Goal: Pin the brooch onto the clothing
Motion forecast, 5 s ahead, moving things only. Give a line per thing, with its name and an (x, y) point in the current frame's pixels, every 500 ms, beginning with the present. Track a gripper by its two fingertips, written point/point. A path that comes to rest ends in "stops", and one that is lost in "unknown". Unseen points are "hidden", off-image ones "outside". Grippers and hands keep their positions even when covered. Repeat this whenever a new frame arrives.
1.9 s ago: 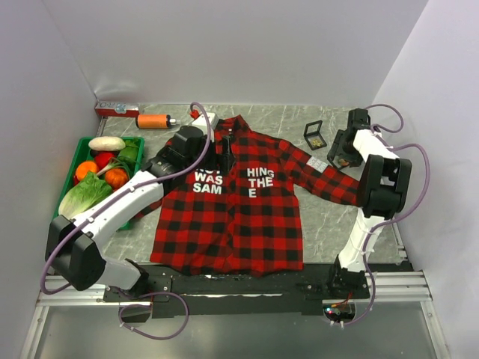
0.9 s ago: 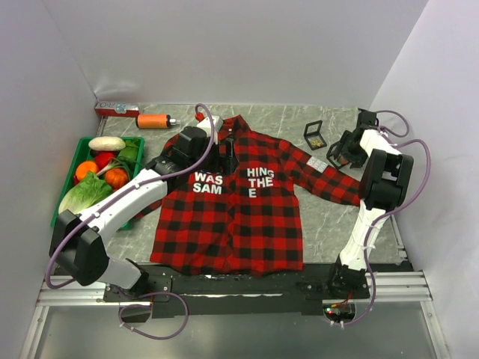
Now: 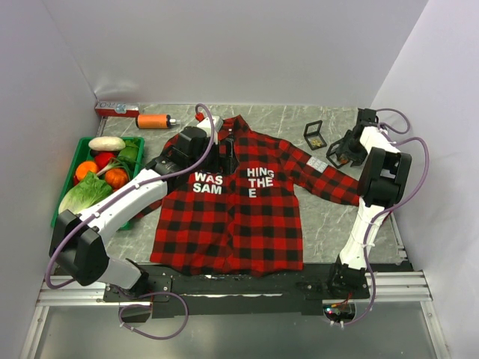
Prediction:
round brooch: (343, 159) hidden hidden (350, 172) (351, 173) (351, 173) (353, 173) (354, 172) (352, 171) (353, 171) (360, 177)
black hinged display case: (338, 155) (342, 159) stops
robot's right gripper: (340, 160)/(351, 165) (343, 168)/(351, 172) (345, 174)/(356, 180) (345, 168)/(357, 176) (344, 170)/(356, 178) (345, 171)/(358, 179) (349, 173)/(357, 177) (351, 172)/(356, 175) (350, 170)/(353, 172) (350, 172)/(353, 173) (352, 168)/(355, 170)

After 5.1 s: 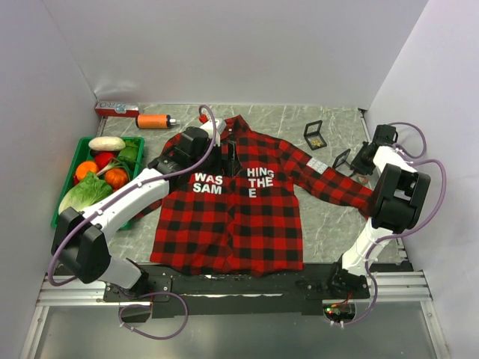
robot's right gripper: (352, 169)/(355, 171) (357, 171)/(368, 179) (360, 175)/(372, 183) (360, 177)/(373, 186) (358, 175)/(372, 184) (359, 176)/(367, 181) (359, 179)/(363, 182) (345, 186)/(354, 191) (333, 190)/(346, 196) (331, 196)/(343, 201) (329, 202)/(329, 202)

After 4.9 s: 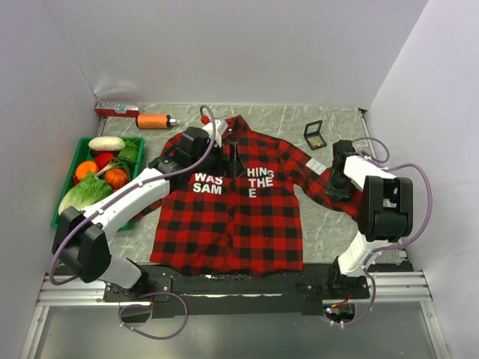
round brooch: hidden hidden hidden hidden (350, 186) (350, 186) (336, 182) (311, 176) hidden hidden (244, 188)
robot's left gripper: (223, 166)/(244, 170) (223, 165)/(244, 169) (222, 164)/(244, 168) (222, 164)/(243, 168) (222, 164)/(243, 168) (222, 164)/(243, 168) (221, 164)/(243, 168) (222, 164)/(243, 168) (220, 161)/(240, 169) (230, 174)/(238, 193) (232, 174)/(236, 194)
robot's right gripper: (332, 201)/(332, 201) (302, 201)/(302, 201) (299, 177)/(314, 182) (338, 182)/(355, 188) (345, 184)/(360, 190) (346, 186)/(356, 190) (337, 187)/(346, 191) (307, 174)/(317, 176) (257, 184)/(266, 184) (246, 190)/(251, 191) (246, 188)/(249, 190)

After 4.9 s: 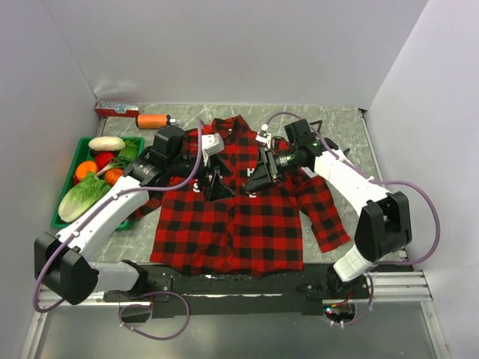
round brooch: (244, 187) (244, 191) (244, 197) (243, 200) (243, 201) (245, 203) (249, 197) (250, 195) (250, 198) (251, 189) (252, 183)
robot's left gripper: (231, 174)/(236, 195) (235, 178)/(236, 196) (240, 184)/(238, 204) (244, 189)/(242, 204) (244, 196)/(243, 204) (244, 204)/(244, 204) (246, 198)/(246, 199) (248, 197)/(248, 198) (247, 200)/(247, 200) (251, 190)/(251, 190) (252, 184)/(252, 185)
robot's right gripper: (245, 189)/(249, 191) (246, 194)/(248, 196) (244, 197)/(246, 201) (243, 199)/(244, 203) (243, 199)/(244, 203) (244, 199)/(245, 202) (245, 193)/(249, 197) (250, 189)/(254, 186) (247, 192)/(249, 190) (251, 189)/(259, 184) (255, 185)/(260, 183)

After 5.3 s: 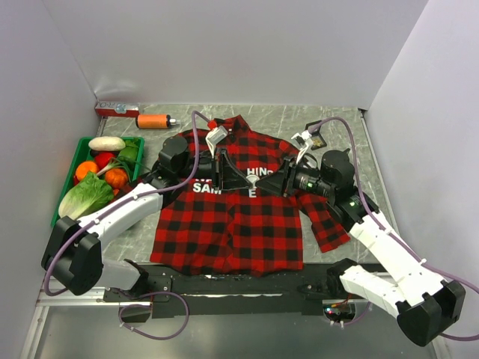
round brooch: (252, 180) (251, 181) (251, 191) (254, 199) (254, 204) (255, 206) (254, 204) (252, 196) (250, 186) stops
robot's left gripper: (252, 184)/(252, 184) (252, 184)/(252, 185) (246, 175)/(248, 188) (250, 195)/(249, 207) (254, 206)/(253, 212) (256, 206)/(256, 213) (253, 201)/(253, 207) (253, 202)/(253, 202) (246, 182)/(247, 182) stops
robot's right gripper: (256, 182)/(259, 180) (254, 182)/(254, 182) (255, 184)/(255, 184) (258, 202)/(258, 202) (257, 203)/(257, 203) (257, 205)/(257, 205) (258, 207)/(258, 207) (257, 206)/(258, 206) (258, 201)/(263, 195) (257, 186)/(263, 179) (251, 187)/(255, 181)

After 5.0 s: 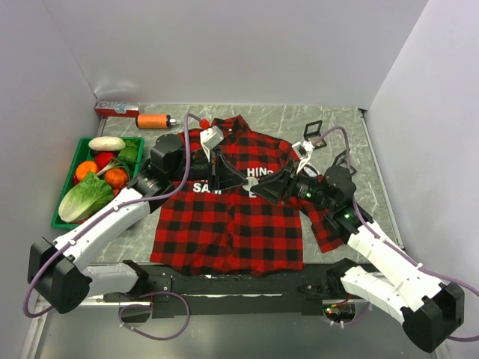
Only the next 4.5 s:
robot's right gripper: (251, 187)/(254, 182) (249, 187)/(251, 185) (249, 187)/(252, 184) (251, 184)/(252, 183) (250, 183)/(250, 183) (250, 182)/(250, 182) (250, 187)/(250, 187) (250, 189)/(251, 189) (250, 189)/(254, 187) (262, 187)/(273, 178)

